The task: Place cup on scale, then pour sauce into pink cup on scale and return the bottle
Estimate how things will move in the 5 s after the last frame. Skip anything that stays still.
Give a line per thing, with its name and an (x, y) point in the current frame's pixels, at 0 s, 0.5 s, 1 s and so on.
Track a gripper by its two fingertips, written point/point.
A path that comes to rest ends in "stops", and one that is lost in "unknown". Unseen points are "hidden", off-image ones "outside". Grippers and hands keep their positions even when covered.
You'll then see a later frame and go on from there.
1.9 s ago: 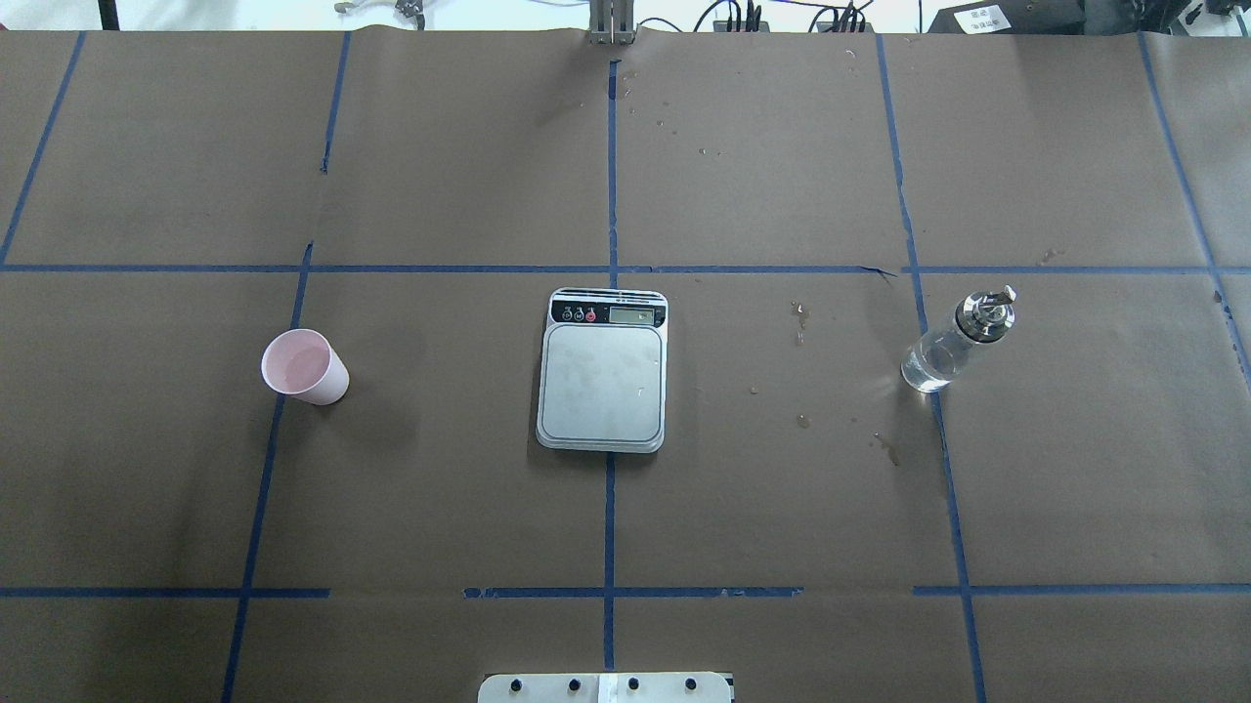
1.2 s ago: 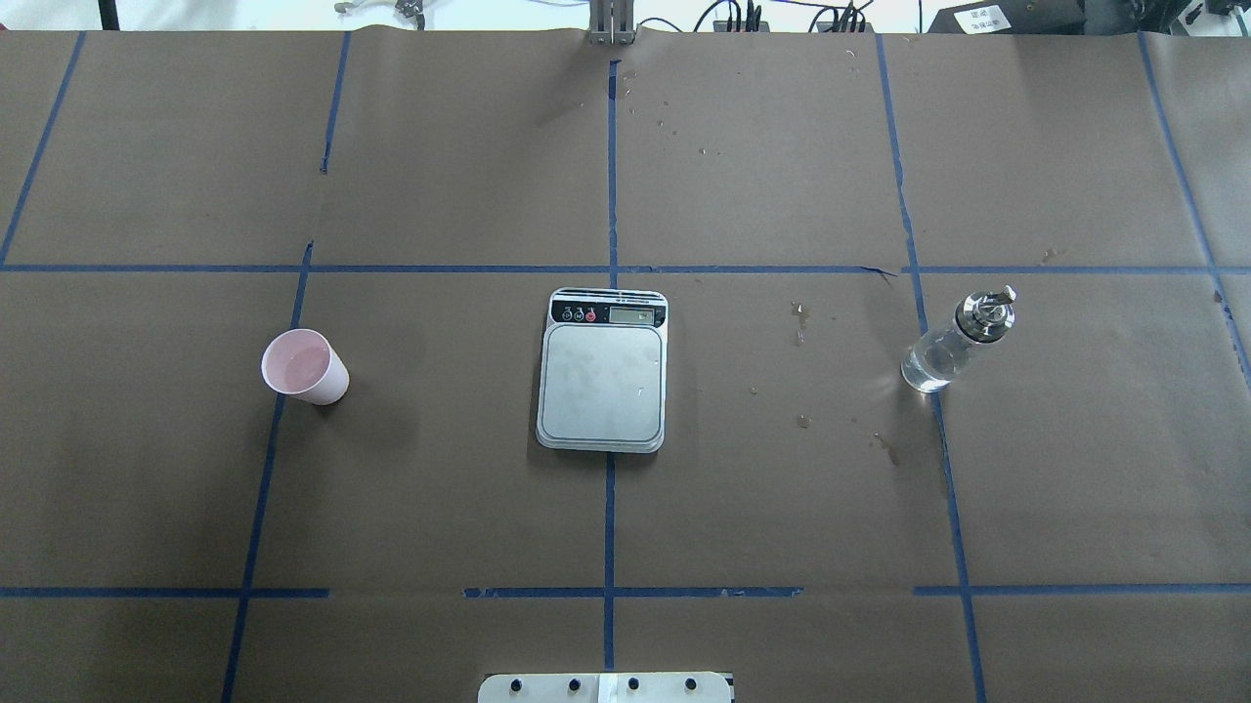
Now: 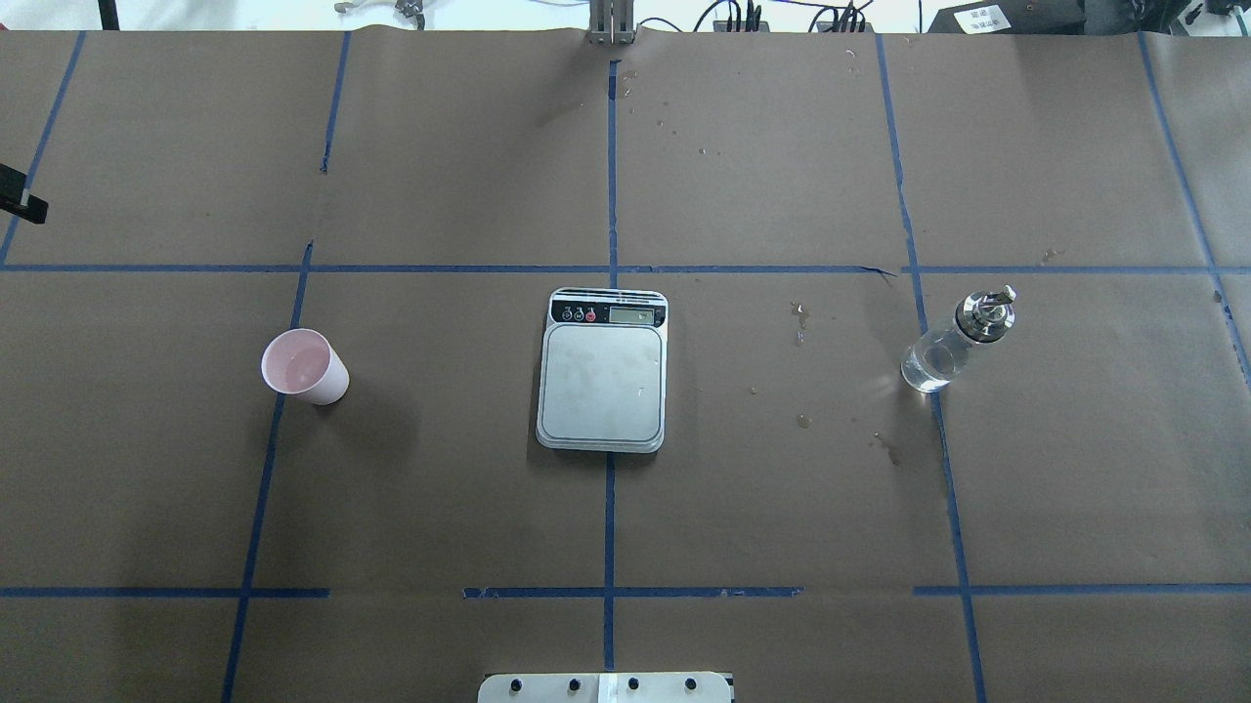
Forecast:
pink cup: (305, 367) (305, 367) (305, 367) (305, 367) (305, 367) (305, 367) (309, 369) (325, 346) (427, 305) (565, 320) (604, 339)
robot's left gripper: outside/(41, 217) (82, 291)/(167, 275) (161, 349)/(241, 327) (210, 376)/(288, 355) (234, 382)/(310, 362) (244, 383)/(307, 366) (274, 383)/(293, 378) (289, 360)/(292, 359) (398, 305)/(401, 304) (538, 335)/(540, 334) (575, 355)/(577, 354)

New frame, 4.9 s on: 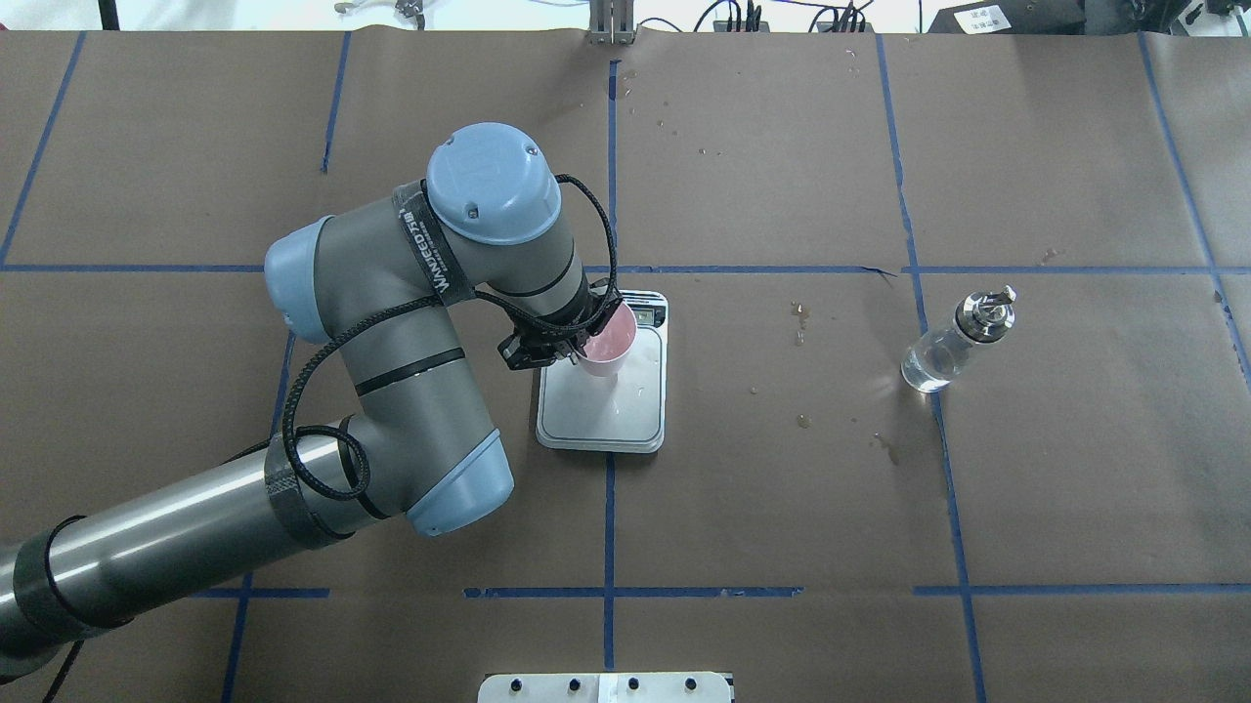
robot's left gripper: (574, 355)/(576, 353) (574, 361)/(577, 359) (562, 369)/(581, 358) (518, 383)/(591, 346) (485, 360)/(567, 324) (384, 308)/(473, 280) (265, 225)/(361, 215) (118, 163)/(215, 181) outside/(20, 125) outside outside
robot's right gripper: outside outside outside outside outside (1140, 256)/(1226, 267) (974, 334)/(1060, 344) (958, 367)/(1040, 367) (949, 376)/(1029, 371) (945, 377)/(1021, 372) (921, 372)/(996, 367)

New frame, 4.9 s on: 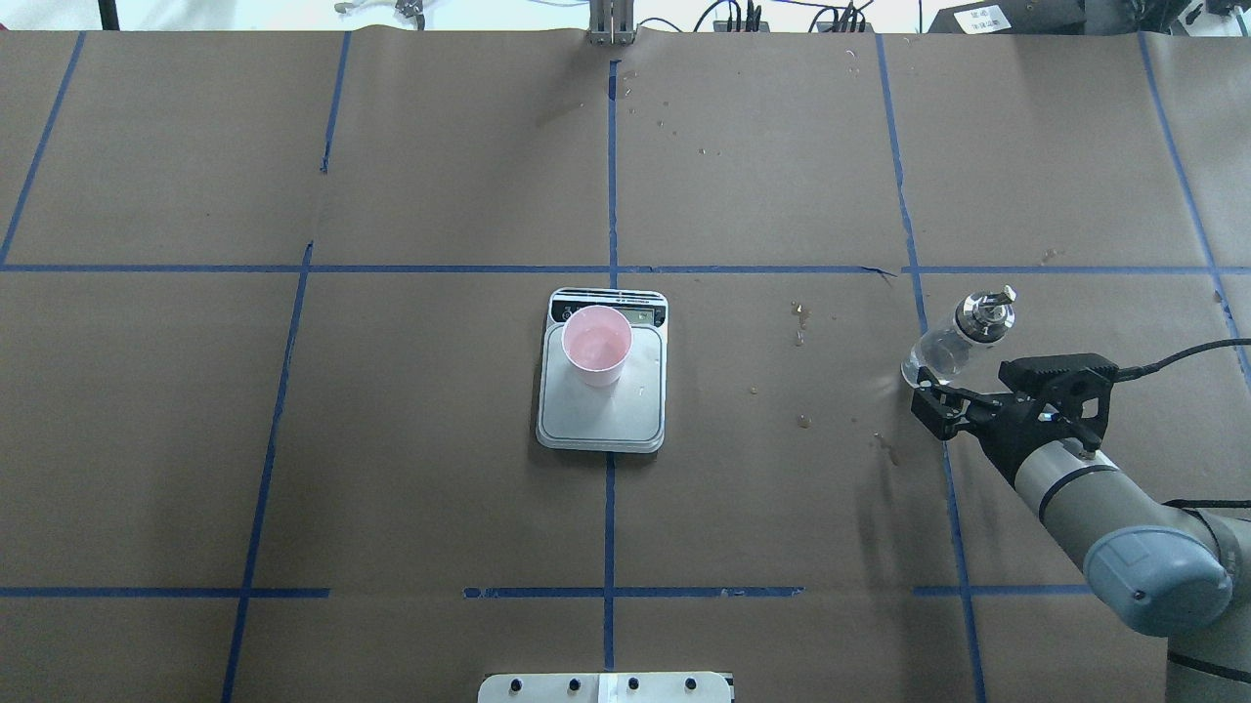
clear bottle with metal spout: (956, 342) (956, 342) (956, 342) (956, 342) (956, 342) (956, 342) (956, 342) (956, 340) (953, 330) (933, 297) (893, 259)
robot's right gripper: (923, 372)/(998, 367) (916, 375)/(990, 368) (913, 375)/(987, 368) (918, 367)/(992, 359) (904, 355)/(978, 347) (909, 348)/(983, 341) (911, 345)/(986, 338) (909, 340)/(980, 333) (919, 326)/(971, 321) (894, 293)/(948, 288) (852, 255)/(909, 245)

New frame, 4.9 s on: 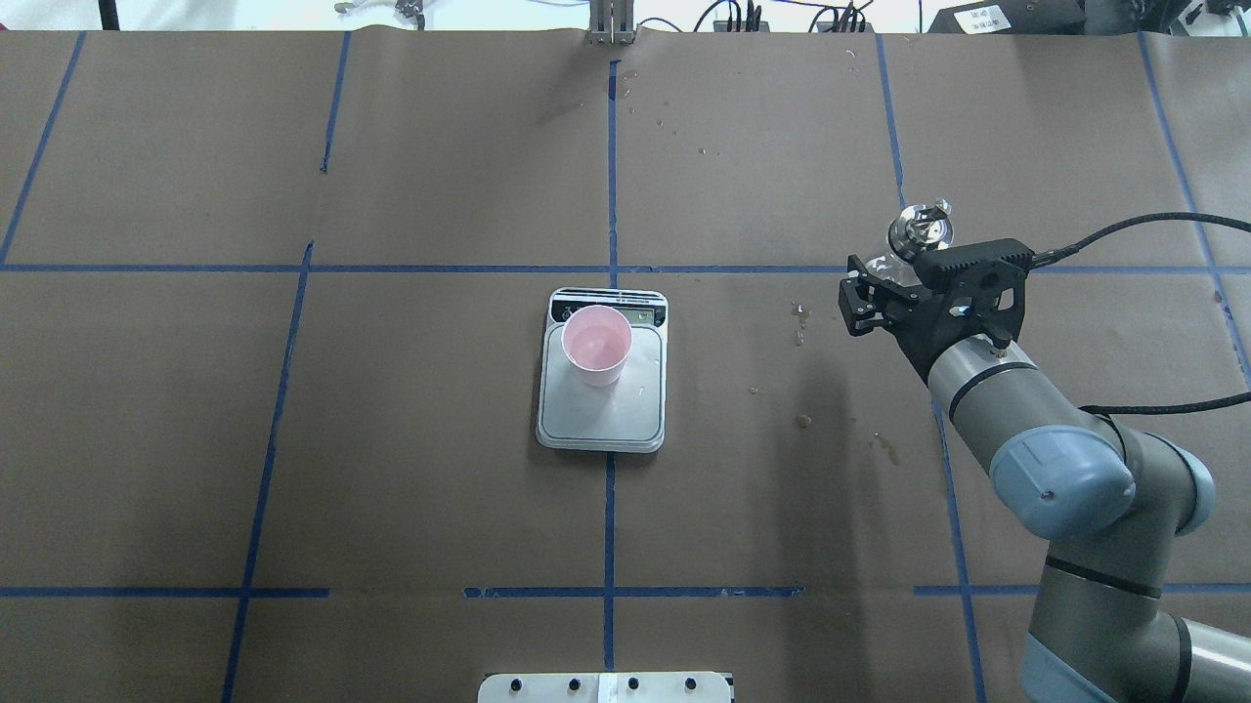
clear bottle with metal spout: (897, 262) (864, 238) (828, 217) (764, 221) (767, 232) (773, 235) (753, 242) (748, 233) (743, 222) stops
robot's right gripper: (855, 261)/(911, 251) (837, 211)/(899, 189) (798, 204)/(855, 169) (753, 227)/(797, 188) (774, 234)/(801, 196) (771, 235)/(783, 198) (756, 241)/(758, 205) (754, 231)/(745, 196) (756, 216)/(736, 183) (760, 201)/(731, 171) (757, 201)/(728, 172)

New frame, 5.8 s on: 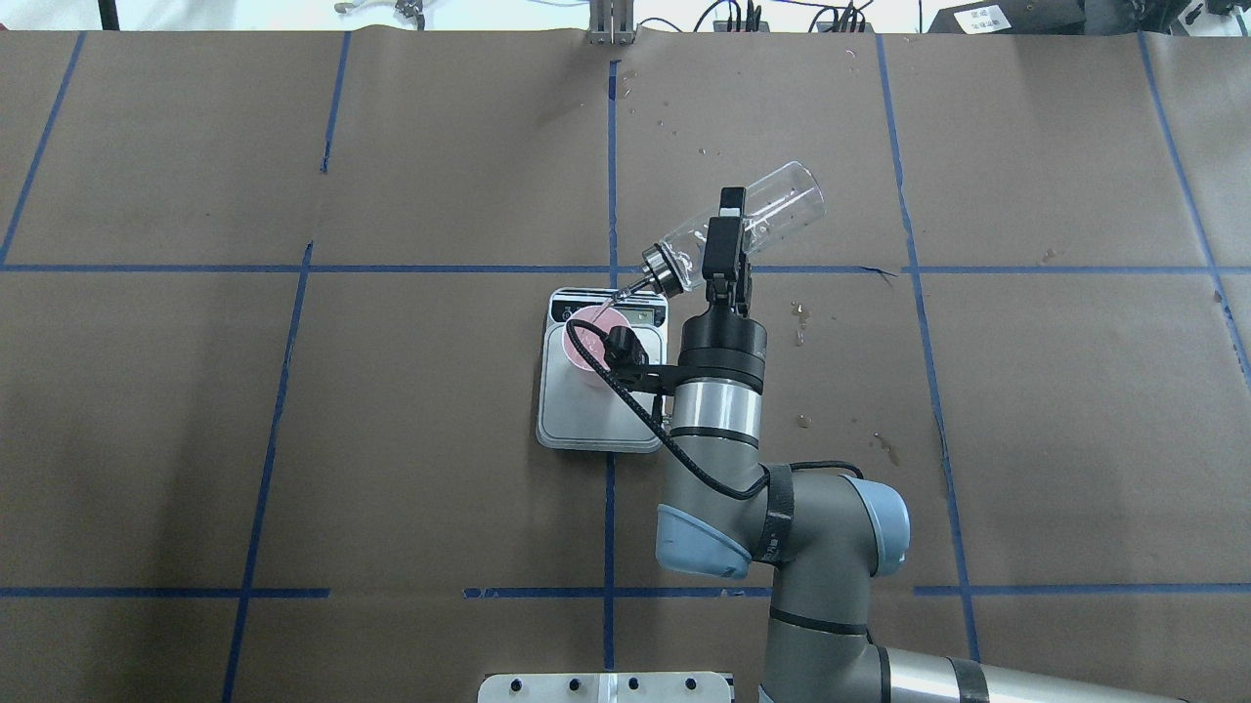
clear bottle with metal spout: (735, 228) (724, 230) (712, 231) (721, 228) (791, 212) (859, 211) (926, 242) (973, 266) (996, 281) (978, 313) (965, 328)
robot's right gripper: (741, 224)/(734, 190) (727, 236)/(736, 201) (708, 237)/(734, 200) (698, 233)/(751, 199) (742, 212)/(807, 194) (823, 225)/(885, 218) (911, 251)/(973, 249) (936, 262)/(995, 268) (960, 274)/(1015, 284) (942, 304)/(996, 311) (924, 324)/(978, 330)

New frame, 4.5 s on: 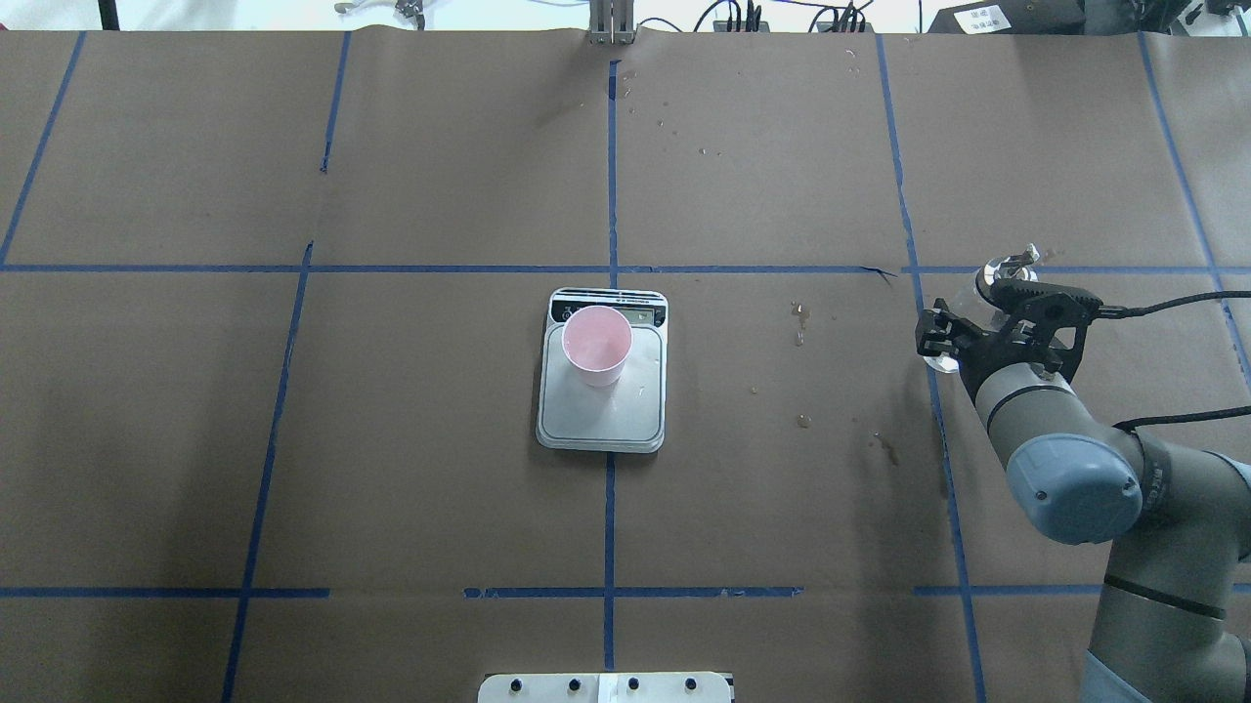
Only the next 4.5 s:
clear bottle with metal spout: (977, 314) (965, 329) (960, 335) (961, 339) stops
robot's right gripper: (940, 306)/(994, 313) (924, 324)/(978, 330) (927, 330)/(980, 336) (927, 330)/(981, 336) (918, 332)/(993, 340) (906, 354)/(981, 362) (913, 382)/(992, 386) (930, 411)/(1011, 414) (953, 454)/(1040, 458) (978, 463)/(1080, 469)

